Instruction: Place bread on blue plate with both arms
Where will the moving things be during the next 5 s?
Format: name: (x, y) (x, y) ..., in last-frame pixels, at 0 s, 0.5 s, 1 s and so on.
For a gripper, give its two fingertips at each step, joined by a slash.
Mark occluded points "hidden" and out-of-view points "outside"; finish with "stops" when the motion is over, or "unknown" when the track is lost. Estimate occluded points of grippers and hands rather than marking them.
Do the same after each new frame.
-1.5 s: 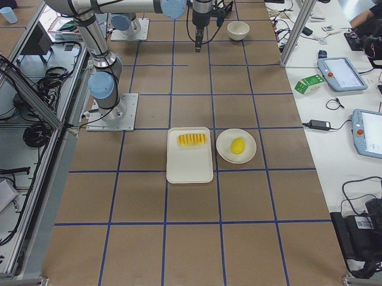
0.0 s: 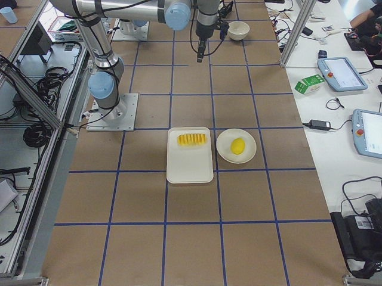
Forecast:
yellow ridged bread: (192, 139) (192, 139) (192, 139) (192, 139) (192, 139) (192, 139) (195, 134) (199, 130) (203, 116) (209, 86) (209, 72)
right gripper: (199, 63)/(200, 59) (198, 89)/(198, 85) (196, 115)/(196, 110) (194, 141)/(195, 136) (193, 144)/(194, 138) (193, 146)/(193, 139) (196, 140)/(197, 134) (200, 133)/(200, 128) (204, 118)/(204, 114) (209, 88)/(210, 84) (210, 74)/(210, 70)

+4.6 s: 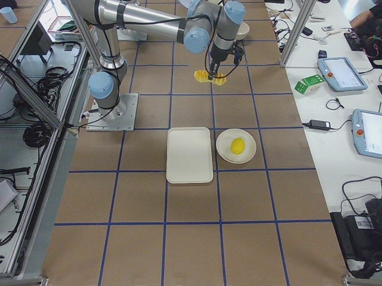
yellow ridged bread: (210, 77) (209, 70) (209, 66) (208, 60) (206, 56) (205, 57) (204, 58) (203, 59) stops
blue plate: (191, 1) hidden (206, 60) stops
right gripper: (211, 80)/(211, 76) (210, 72)/(210, 68) (208, 68)/(209, 64) (207, 62)/(208, 58) (207, 58)/(207, 55) (206, 59)/(206, 55) (205, 60)/(205, 56) (205, 60)/(205, 56) (206, 60)/(206, 56) (207, 59)/(207, 56) (209, 58)/(209, 54)

